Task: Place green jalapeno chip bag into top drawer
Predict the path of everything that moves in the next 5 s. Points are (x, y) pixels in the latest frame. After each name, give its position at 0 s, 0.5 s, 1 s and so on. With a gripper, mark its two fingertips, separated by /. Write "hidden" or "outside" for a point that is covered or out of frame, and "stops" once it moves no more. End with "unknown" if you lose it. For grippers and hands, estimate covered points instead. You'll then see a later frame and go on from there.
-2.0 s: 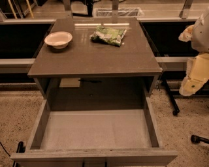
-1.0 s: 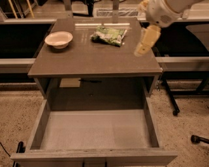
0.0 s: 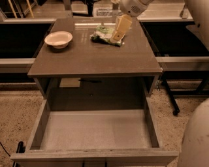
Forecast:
green jalapeno chip bag: (108, 36) (108, 36) (108, 36) (108, 36) (108, 36) (108, 36) (108, 36) (108, 35) (107, 34) (104, 33) (102, 34)
robot gripper: (112, 41)/(111, 1) (114, 42)/(116, 4) (115, 43)/(122, 7) (114, 43)/(125, 10) (111, 44)/(121, 14) (109, 45)/(119, 18) (107, 47)/(118, 23) (106, 42)/(112, 27) (105, 32)/(106, 29) (101, 29)/(102, 26) (101, 26)/(101, 23)

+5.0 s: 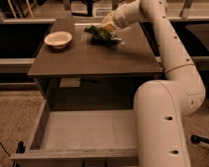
green jalapeno chip bag: (102, 34) (100, 31) (102, 26) (97, 52) (96, 60) stops
robot gripper: (101, 26)/(101, 23) (102, 20)/(102, 18) (103, 13)/(104, 11) (100, 21)/(100, 18) (97, 28)/(97, 25) (91, 32)/(91, 28) (85, 36)/(86, 31) (87, 57)/(89, 31) (96, 72)/(97, 38) (92, 68)/(92, 48) (88, 63)/(88, 59)

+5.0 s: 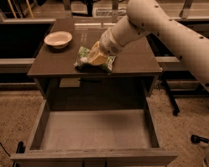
green jalapeno chip bag: (96, 60) (95, 61) (95, 61) (96, 57) (97, 53) (96, 54) (95, 55) (91, 57) (87, 60) (82, 65) (74, 75)
robot gripper: (88, 63)/(88, 59) (89, 67)/(89, 64) (89, 67)/(89, 64) (90, 72)/(89, 60) (94, 82)/(92, 47) (95, 81)/(93, 49) (96, 77)/(96, 54) (91, 72)/(91, 56) (87, 66)/(87, 57) (81, 65)/(81, 61) (73, 71)/(73, 68)

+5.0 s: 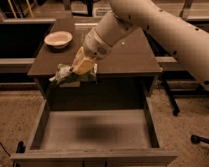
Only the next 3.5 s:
green jalapeno chip bag: (74, 75) (76, 76) (82, 81) (96, 98) (103, 114) (103, 115) (102, 119) (102, 129)
robot gripper: (73, 71)/(73, 68) (74, 72)/(74, 68) (81, 79)/(81, 75) (96, 99)/(96, 95) (102, 110)/(103, 106) (102, 112)/(103, 105) (102, 118)/(103, 101) (105, 127)/(108, 92)

